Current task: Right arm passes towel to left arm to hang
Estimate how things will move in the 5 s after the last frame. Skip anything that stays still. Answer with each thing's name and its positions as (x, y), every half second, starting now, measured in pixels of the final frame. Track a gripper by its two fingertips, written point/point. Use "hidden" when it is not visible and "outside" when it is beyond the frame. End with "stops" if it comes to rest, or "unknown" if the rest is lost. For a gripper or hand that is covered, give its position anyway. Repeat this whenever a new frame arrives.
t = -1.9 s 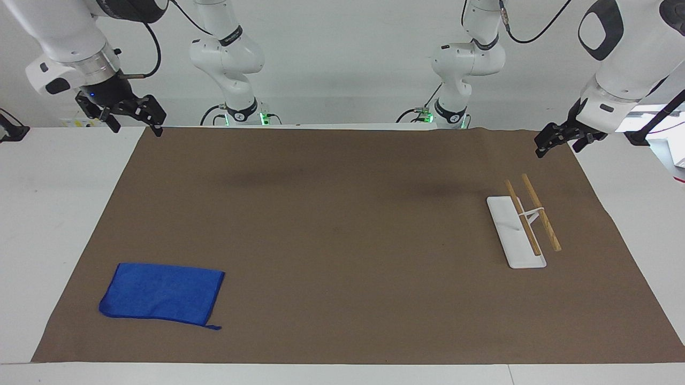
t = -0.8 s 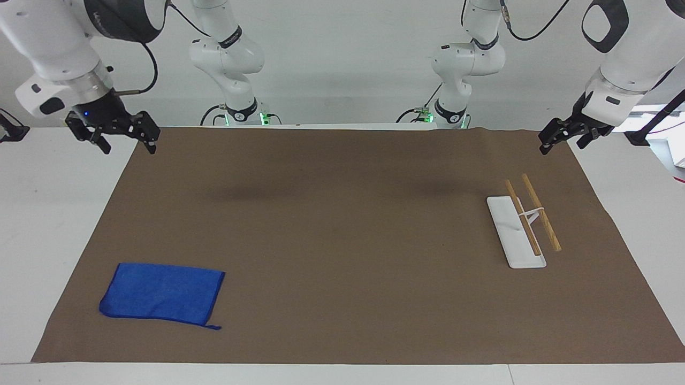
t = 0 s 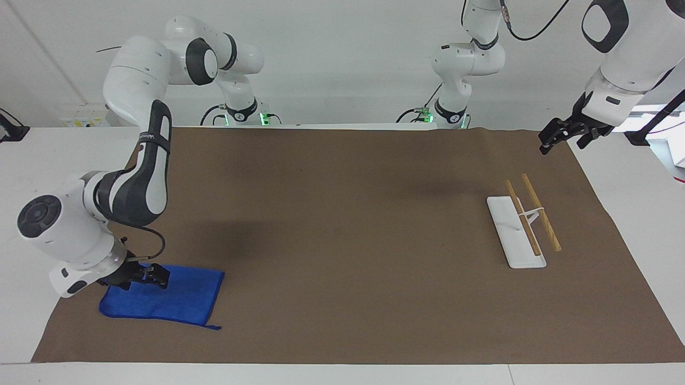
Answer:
blue towel: (163, 293) (163, 293) (163, 293) (163, 293) (163, 293) (168, 287) (219, 258) (302, 201) (355, 174) (378, 173) (380, 174)
robot's left gripper: (545, 152)/(580, 146) (545, 152)/(580, 146) (545, 152)/(579, 146) (546, 151)/(580, 146) (553, 151)/(587, 144) (553, 150)/(586, 144) (551, 151)/(583, 142) (513, 169)/(534, 151) (471, 180)/(470, 155) (426, 173)/(416, 147) (414, 170)/(407, 151)
robot's right gripper: (130, 286)/(165, 285) (149, 284)/(181, 283) (151, 280)/(182, 279) (150, 285)/(180, 284) (153, 284)/(174, 283) (165, 279)/(168, 279) (210, 246)/(213, 246) (298, 187)/(300, 187) (352, 156)/(353, 157) (374, 162)/(375, 163) (374, 162)/(375, 163)

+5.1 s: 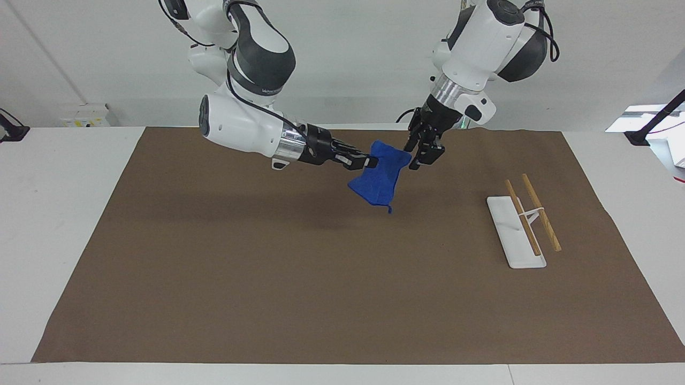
blue towel: (380, 174) (380, 174) (381, 174) (398, 178) (438, 186) (459, 176) (488, 190) (501, 202) (537, 212) (537, 212) (543, 211)
robot's left gripper: (414, 169)/(408, 153) (410, 173)/(406, 161) (409, 168)/(409, 167) (419, 165)/(419, 164) (452, 150)/(452, 149) (490, 147)/(490, 147) (523, 154)/(523, 153) (551, 180)/(552, 180) (597, 183)/(598, 183) (592, 190)/(593, 189) (602, 191)/(603, 190)
robot's right gripper: (374, 162)/(375, 163) (374, 162)/(375, 163) (374, 162)/(375, 163) (370, 160)/(378, 165) (293, 190)/(321, 189) (175, 203)/(212, 203) (96, 148)/(138, 157) (104, 143)/(145, 151) (133, 139)/(174, 143) stops

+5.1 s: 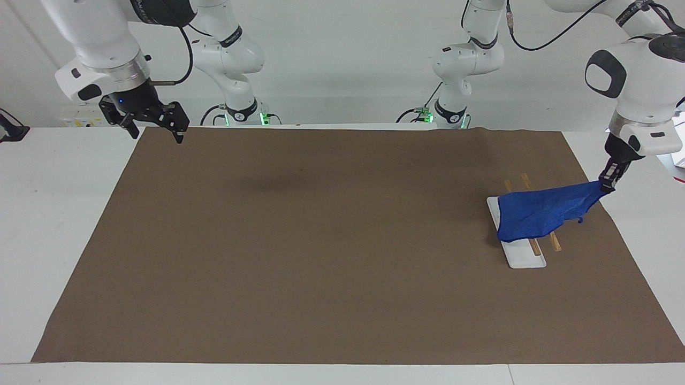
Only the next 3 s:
blue towel: (544, 211) (546, 215) (551, 217) (537, 220) (530, 220) stops
robot's left gripper: (607, 191)/(607, 190) (609, 203)/(609, 203) (610, 209)/(610, 209) (602, 212)/(606, 208) (592, 216)/(610, 198) (581, 192)/(601, 174) (557, 124)/(588, 114)

